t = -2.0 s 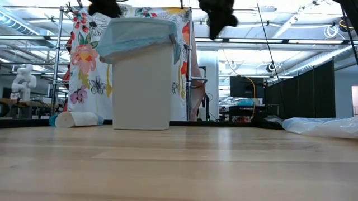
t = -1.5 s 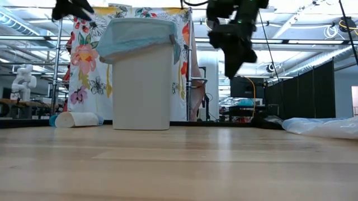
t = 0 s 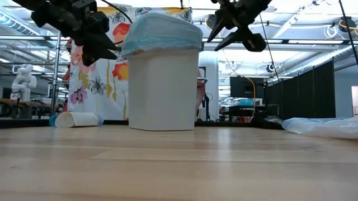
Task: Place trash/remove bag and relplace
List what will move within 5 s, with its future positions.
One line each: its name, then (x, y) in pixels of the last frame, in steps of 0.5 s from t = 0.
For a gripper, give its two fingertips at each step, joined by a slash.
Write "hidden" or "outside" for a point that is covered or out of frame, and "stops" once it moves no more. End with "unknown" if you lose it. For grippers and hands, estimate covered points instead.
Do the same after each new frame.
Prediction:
light blue trash bag: (162, 56) (162, 56) (162, 56) (162, 56) (162, 56) (163, 55) (164, 54) (165, 51) (164, 49) (163, 46) (162, 44)
robot's left gripper: (116, 57)/(116, 48) (115, 55)/(117, 45) (125, 47)/(127, 37) (134, 33)/(135, 27) (127, 49)/(130, 43) (130, 58)/(133, 53) (138, 70)/(141, 66) (152, 30)/(155, 25) (140, 8)/(142, 3) (133, 2)/outside outside
robot's right gripper: (208, 43)/(214, 50) (210, 46)/(217, 53) (211, 44)/(216, 51) (223, 45)/(228, 53) (228, 47)/(232, 54) (229, 46)/(232, 54) (228, 46)/(232, 54) (228, 46)/(232, 53) (219, 40)/(222, 47) (216, 36)/(219, 45) (216, 36)/(219, 45)

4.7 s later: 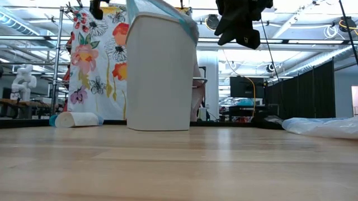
white trash bin: (160, 73) (160, 73) (160, 73) (160, 73) (160, 73) (160, 73) (160, 73) (160, 73) (160, 73) (160, 73) (143, 70)
light blue trash bag: (162, 44) (162, 43) (163, 43) (163, 42) (162, 42) (162, 42) (162, 42) (162, 42) (162, 42) (162, 42) (147, 40)
robot's left gripper: outside (136, 4)/outside outside outside outside outside outside outside outside outside outside
robot's right gripper: (216, 36)/(219, 45) (216, 36)/(219, 45) (216, 36)/(219, 45) (215, 38)/(218, 46) (214, 39)/(219, 47) (209, 37)/(215, 45) stops

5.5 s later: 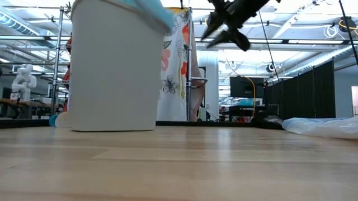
light blue trash bag: (124, 37) (121, 36) (117, 35) (117, 35) (117, 35) (117, 35) (120, 30) (120, 23) (119, 20) (118, 18) (117, 15)
robot's left gripper: outside outside outside (114, 11)/(114, 11) (109, 12)/(109, 12) (106, 8)/(106, 8) (106, 8)/(106, 8) outside outside outside outside
robot's right gripper: (201, 43)/(206, 49) (195, 37)/(198, 46) (186, 22)/(191, 32) (157, 9)/(162, 21) (149, 9)/(153, 20) (155, 22)/(160, 32) (159, 24)/(159, 25) outside outside outside outside

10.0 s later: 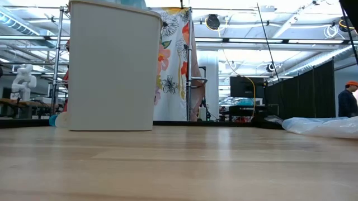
light blue trash bag: (116, 11) (117, 10) (118, 9) (120, 8) (121, 8) (121, 8) (121, 8) (120, 8) (122, 8) stops

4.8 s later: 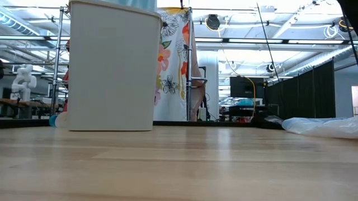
light blue trash bag: (124, 7) (125, 7) (125, 7) (125, 7) (124, 8) (121, 10) (118, 12) (123, 7) (147, 2) (223, 35) (212, 59)
robot's right gripper: outside outside outside outside outside outside/(136, 4) outside outside outside outside (221, 14)/(221, 14)

